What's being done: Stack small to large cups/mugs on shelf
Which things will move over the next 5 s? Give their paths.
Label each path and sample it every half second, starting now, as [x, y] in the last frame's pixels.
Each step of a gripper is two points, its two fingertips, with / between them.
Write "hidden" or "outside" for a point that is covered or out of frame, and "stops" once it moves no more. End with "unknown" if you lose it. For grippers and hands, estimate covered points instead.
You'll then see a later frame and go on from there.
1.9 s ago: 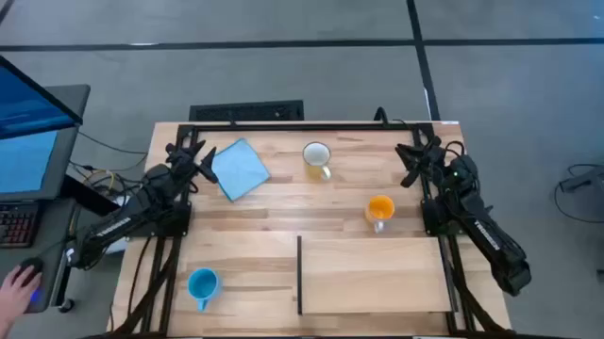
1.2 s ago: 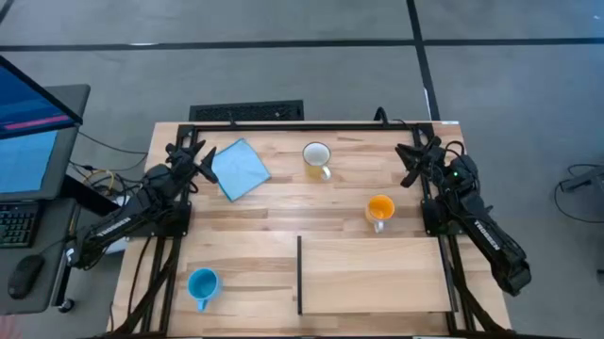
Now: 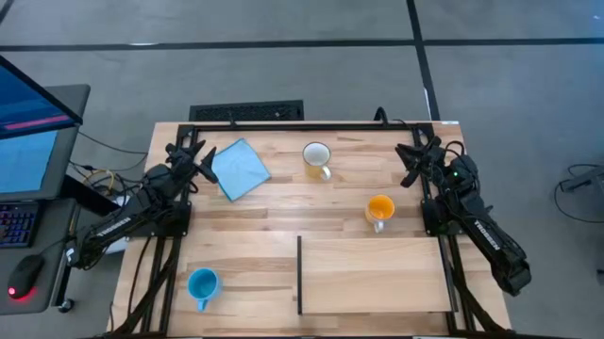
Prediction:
robot's left gripper: [206, 141]/[215, 147] [200, 138]/[211, 144] [201, 139]/[211, 144] [200, 138]/[210, 144] [201, 139]/[211, 144] [206, 136]/[213, 143] [215, 129]/[222, 139] [254, 130]/[258, 139] [234, 183]/[239, 189] [227, 229]/[229, 236] [218, 257]/[217, 266]

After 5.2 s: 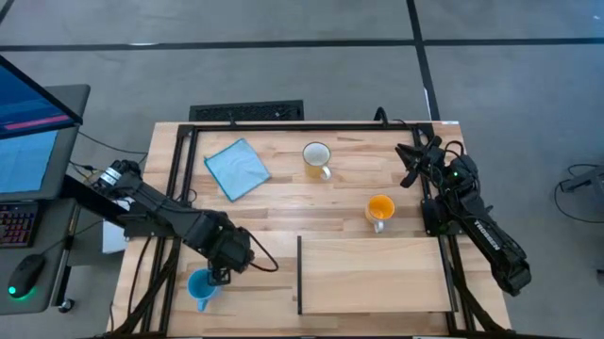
robot's left gripper: [224, 250]/[225, 259] [221, 245]/[222, 254] [219, 236]/[223, 251] [212, 244]/[214, 260] [208, 259]/[210, 275] [202, 264]/[202, 279] [208, 261]/[209, 276] [209, 267]/[210, 282] [211, 271]/[212, 277] [207, 277]/[208, 280] [206, 269]/[206, 269]

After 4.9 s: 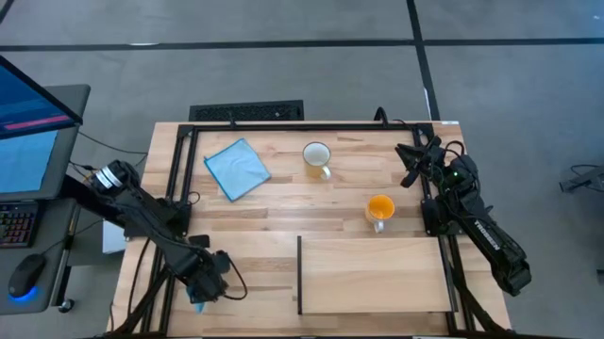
blue mug: [203, 288] [214, 264] [267, 215] [298, 217] [306, 243] [322, 257] [327, 263] [326, 266] stops
robot's left gripper: [206, 272]/[206, 272] [212, 247]/[212, 247] [262, 199]/[262, 199] [292, 196]/[292, 196] [304, 230]/[304, 230] [320, 241]/[320, 241] [323, 251]/[323, 251] [320, 254]/[320, 254] [323, 254]/[324, 257] stops

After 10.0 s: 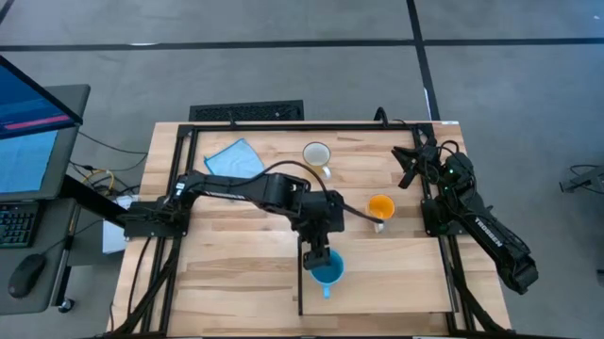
robot's left gripper: [329, 245]/[331, 264] [325, 219]/[326, 241] [295, 166]/[299, 192] [250, 136]/[256, 162] [233, 153]/[239, 173] [215, 159]/[222, 174] stops

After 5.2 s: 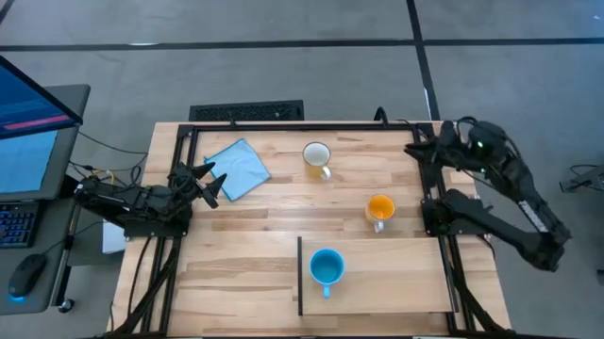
small orange mug: [379, 211] [379, 211] [379, 211] [379, 211] [379, 211] [379, 211] [379, 211] [379, 211] [379, 211] [381, 204] [383, 197]
robot's right gripper: [403, 149]/[405, 144] [392, 150]/[394, 146] [390, 151]/[393, 146] [390, 156]/[395, 145] [395, 165]/[399, 153] [391, 187]/[392, 173] [382, 195]/[383, 181] [378, 200]/[378, 188] [381, 205]/[382, 194] [380, 202]/[380, 199] [379, 199]/[379, 198]

